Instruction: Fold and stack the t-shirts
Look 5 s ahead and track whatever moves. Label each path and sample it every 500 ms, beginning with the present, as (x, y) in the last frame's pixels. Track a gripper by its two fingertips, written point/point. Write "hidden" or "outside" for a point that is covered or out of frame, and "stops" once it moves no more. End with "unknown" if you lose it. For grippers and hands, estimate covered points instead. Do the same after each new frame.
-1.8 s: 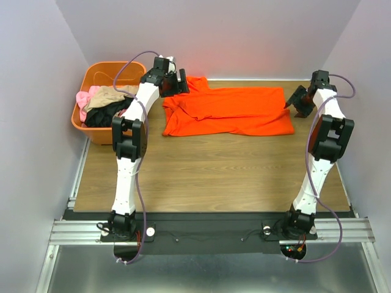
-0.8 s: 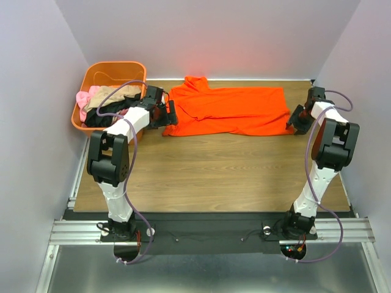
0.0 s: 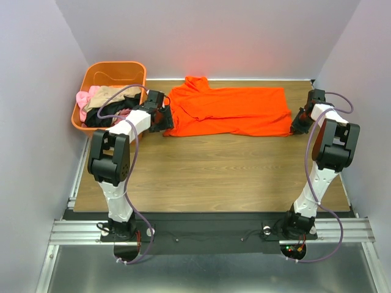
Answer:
orange t-shirt: (227, 110) (227, 111) (232, 116) (236, 120) stops
robot's left gripper: (159, 130)/(172, 128) (164, 133)/(168, 133) (167, 138)/(169, 138) (163, 142)/(172, 142) (164, 124)/(180, 124) (180, 134)/(195, 135) (174, 152)/(190, 152) (173, 153)/(189, 153) (175, 143)/(191, 142) (179, 141)/(194, 139) (178, 145)/(193, 144)
robot's right gripper: (292, 133)/(294, 134) (293, 133)/(294, 134) (301, 138)/(302, 138) (306, 140)/(310, 142) (308, 119)/(321, 126) (240, 123)/(252, 124) (207, 125)/(217, 125) (201, 132)/(209, 131) (205, 131)/(210, 130) (206, 133)/(211, 132) (212, 126)/(212, 126)

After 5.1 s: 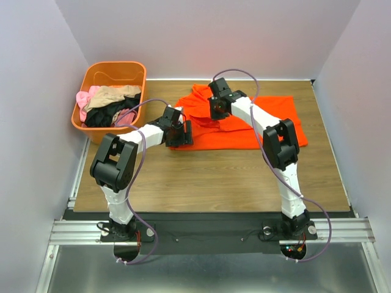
robot's left gripper: (178, 145)/(193, 144) (179, 145)/(194, 143) (174, 146)/(190, 145) (161, 145)/(178, 142) (158, 153)/(174, 150) (157, 157)/(172, 154) (156, 156)/(172, 153) (157, 154)/(170, 151) (163, 149)/(172, 148) (169, 145)/(170, 145) (165, 143)/(166, 143)
robot's right gripper: (215, 119)/(215, 119) (231, 111)/(242, 112) (228, 115)/(240, 116) (245, 133)/(257, 135) (287, 130)/(298, 137) (296, 132)/(306, 139) (295, 139)/(304, 146) (297, 140)/(305, 146) stops

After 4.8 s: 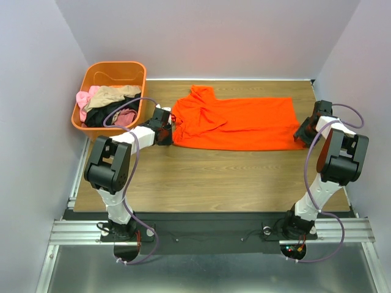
orange t-shirt: (235, 122) (233, 123) (231, 124) (230, 125) (230, 125) (230, 134) (227, 148) stops
robot's left gripper: (168, 143)/(170, 143) (160, 142)/(161, 142) (148, 149)/(162, 151) (171, 125)/(186, 127) (182, 140)/(196, 142) (180, 147)/(194, 148) (175, 164)/(190, 164) (180, 120)/(198, 119) (177, 117)/(194, 117) (180, 108)/(196, 107) (179, 114)/(194, 113)
robot's right gripper: (297, 141)/(306, 146) (300, 142)/(308, 147) (300, 142)/(309, 147) (289, 128)/(301, 134) (269, 136)/(280, 141) (269, 148)/(280, 153) (271, 166)/(283, 173) (291, 126)/(302, 133) (290, 122)/(300, 127) (290, 125)/(296, 128) (291, 126)/(295, 128)

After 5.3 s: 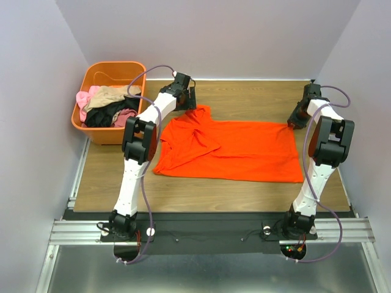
orange t-shirt: (227, 148) (227, 148) (227, 148) (228, 148) (228, 148) (227, 150) (227, 156) stops
robot's left gripper: (178, 109)/(193, 108) (178, 107)/(191, 106) (184, 106)/(193, 104) (194, 105)/(194, 105) (192, 98)/(192, 98) (186, 110)/(186, 110) (181, 124)/(181, 124) (176, 140)/(178, 140) (168, 146)/(180, 145) (177, 128)/(189, 126) (167, 141)/(179, 138)
robot's right gripper: (290, 126)/(295, 128) (290, 126)/(295, 128) (289, 126)/(294, 128) (291, 127)/(291, 127) (292, 125)/(292, 125) (296, 133)/(296, 133) (300, 144)/(300, 144) (300, 147)/(300, 147) (302, 137)/(313, 144) (290, 134)/(299, 140) (286, 148)/(295, 154)

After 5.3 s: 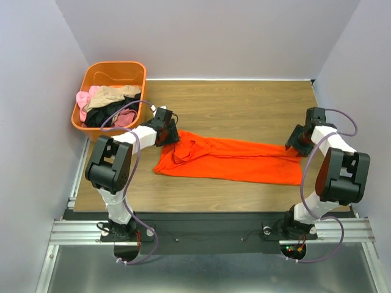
orange t-shirt: (227, 159) (227, 159) (227, 158) (232, 152) (236, 148) stops
robot's left gripper: (165, 143)/(177, 140) (163, 142)/(175, 139) (164, 136)/(176, 133) (167, 135)/(178, 131) (173, 121)/(185, 117) (182, 110)/(191, 106) (182, 117)/(190, 114) (185, 120)/(190, 118) (186, 120)/(186, 120) (179, 116)/(179, 116) (172, 115)/(181, 111)
robot's right gripper: (288, 149)/(298, 155) (293, 147)/(303, 152) (291, 147)/(300, 151) (296, 147)/(296, 147) (303, 141)/(303, 141) (303, 140)/(303, 141) (302, 140)/(303, 140) (303, 140)/(303, 140) (304, 140)/(304, 141) stops

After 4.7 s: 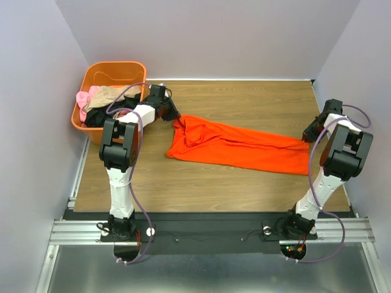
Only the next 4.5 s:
robot's left gripper: (177, 116)/(180, 115) (182, 115)/(192, 113) (202, 122)/(212, 122) (207, 125)/(210, 125) (209, 142)/(209, 142) (214, 149)/(214, 149) (209, 150)/(219, 150) (207, 124)/(218, 125) (195, 146)/(207, 147) (199, 141)/(211, 142)

